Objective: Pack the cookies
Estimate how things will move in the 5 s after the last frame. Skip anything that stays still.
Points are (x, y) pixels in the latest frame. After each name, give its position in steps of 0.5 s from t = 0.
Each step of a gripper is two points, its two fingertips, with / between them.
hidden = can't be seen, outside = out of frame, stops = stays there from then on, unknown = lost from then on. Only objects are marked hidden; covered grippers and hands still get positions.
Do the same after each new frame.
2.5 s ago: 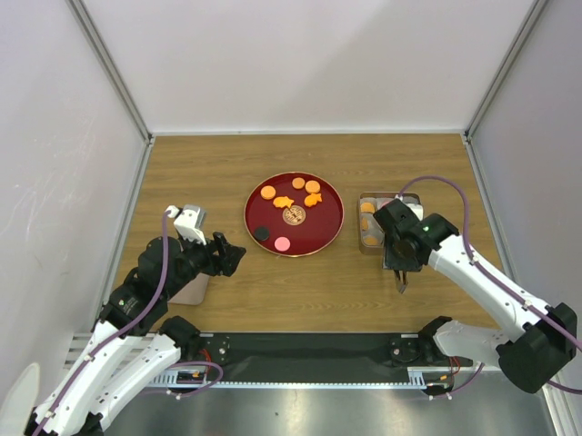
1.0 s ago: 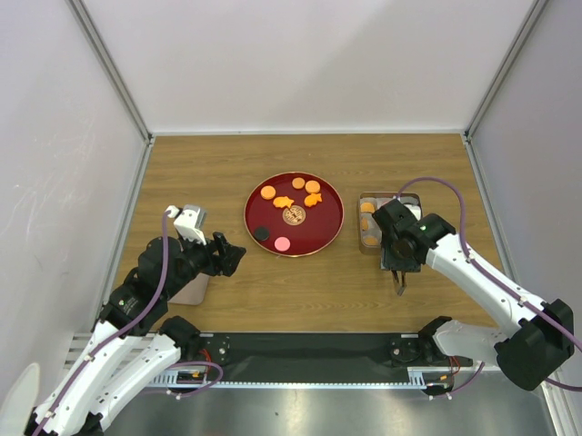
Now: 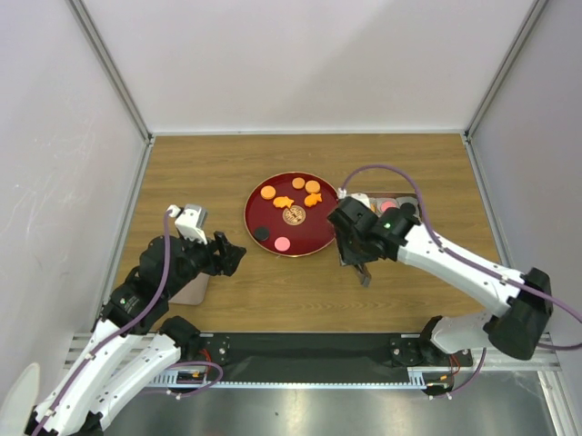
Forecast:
metal tongs: (355, 260) (273, 221) (222, 210) (210, 218) stops
robot's left gripper: (222, 243)/(244, 248) (207, 239)/(230, 243) (176, 233)/(200, 234) (178, 237)/(202, 238) (179, 236)/(204, 236) (191, 237)/(217, 232) (198, 250)/(221, 240) (198, 263)/(213, 253) (201, 268)/(217, 259) (204, 263)/(214, 258) (203, 258)/(207, 256)
robot's right gripper: (345, 259)/(357, 257) (269, 222)/(280, 219) (219, 224)/(230, 220) (206, 229)/(225, 220) (208, 212)/(229, 203) (253, 167)/(279, 164) (301, 221)/(325, 219) (303, 245)/(326, 242) (304, 249)/(326, 245) stops

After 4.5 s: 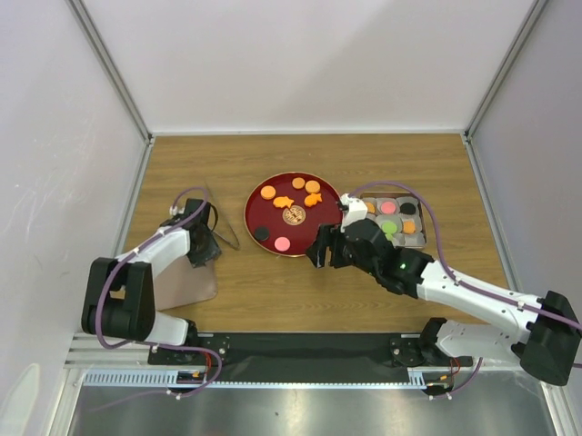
square rose-gold tin lid: (182, 277) (184, 279) (173, 269) (189, 240) (234, 203) (267, 162) (279, 152) (283, 142) (285, 138) stops
robot's left gripper: (204, 264)/(214, 258) (203, 258)/(207, 255) (197, 248)/(197, 248) (188, 223)/(188, 223) (247, 185)/(247, 185) (272, 144)/(272, 144) (279, 136)/(279, 136) (275, 123)/(275, 123) stops
robot's right gripper: (306, 251)/(329, 247) (307, 251)/(330, 248) (306, 253)/(329, 249) (306, 252)/(327, 248) (326, 198)/(342, 203) (322, 180)/(326, 185) (311, 181)/(311, 189) (305, 157)/(292, 176) (303, 150)/(285, 172) (305, 146)/(286, 169) (306, 145)/(285, 168)

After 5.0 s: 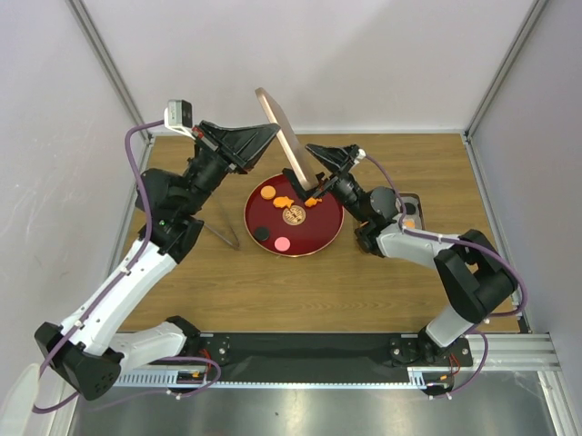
square rose-gold tin lid: (287, 140) (288, 145) (288, 150) (287, 151) (297, 147) (312, 145) (334, 144) (340, 142) (345, 142) (328, 153) (325, 159)
robot's left gripper: (276, 124)/(276, 124) (279, 130)/(279, 130) (270, 148)/(270, 148) (269, 162)/(268, 163) (278, 161)/(277, 160) (284, 162)/(284, 159) (289, 169)/(289, 164) (294, 172)/(295, 166) (298, 175)/(298, 169) (309, 160)/(310, 155) (314, 160)/(314, 159)
robot's right gripper: (306, 145)/(285, 168) (309, 144)/(289, 163) (313, 142)/(300, 154) (312, 140)/(307, 143) (323, 134)/(321, 136) (338, 138)/(337, 139) (353, 139)/(352, 140) (362, 136)/(361, 137) (365, 138)/(364, 139) (344, 148)/(344, 149) (344, 151)/(343, 152)

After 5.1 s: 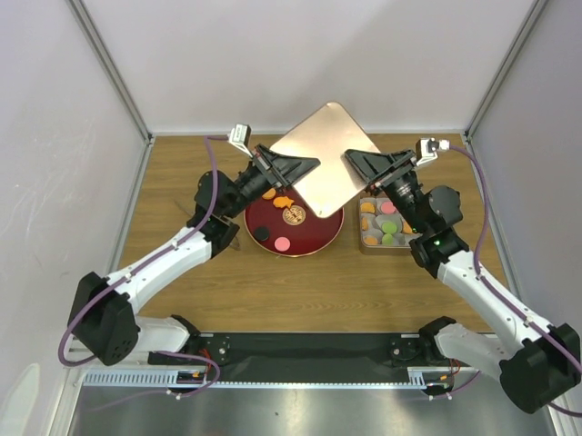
square rose-gold tin lid: (326, 160) (351, 169) (374, 181) (396, 202) (398, 207) (399, 211) (398, 214) (397, 214) stops
robot's left gripper: (318, 161)/(318, 160) (343, 163)/(343, 162) (370, 174)/(371, 172) (391, 197)/(391, 196) (394, 200)/(395, 199) (394, 205)/(395, 203) (392, 208)/(393, 207) (391, 206)/(392, 204) (386, 208)/(389, 203) (378, 209)/(382, 202) (369, 210)/(372, 203)
robot's right gripper: (348, 150)/(347, 155) (374, 180)/(387, 195) (406, 182)/(433, 198) (424, 181)/(449, 201) (413, 198)/(435, 216) (416, 198)/(439, 217) (415, 201)/(437, 219) (412, 206)/(433, 224) stops

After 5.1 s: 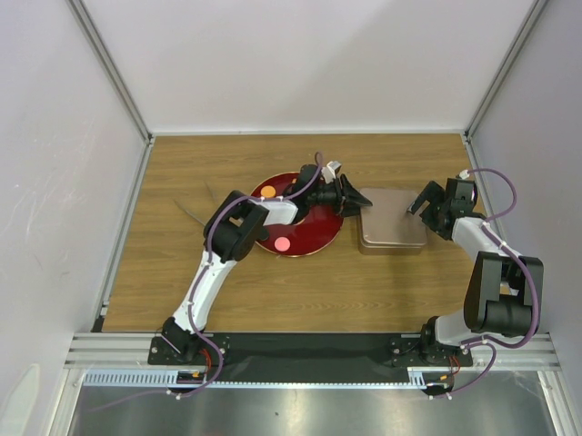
robot's left gripper: (367, 210)/(371, 203) (362, 210)/(365, 204) (356, 212)/(360, 205) (353, 216)/(359, 207) (354, 219)/(362, 212) (355, 219)/(362, 213) (355, 219)/(362, 214) (356, 218)/(362, 214) (357, 218)/(362, 215) (354, 218)/(362, 214) (349, 213)/(362, 209)
robot's right gripper: (410, 209)/(432, 226) (410, 209)/(431, 226) (408, 209)/(430, 226) (405, 208)/(427, 224) (403, 207)/(425, 223) (401, 208)/(425, 222) (400, 208)/(424, 222) (400, 208)/(424, 222) (399, 209)/(424, 222) (406, 209)/(431, 224) (411, 193)/(436, 208)

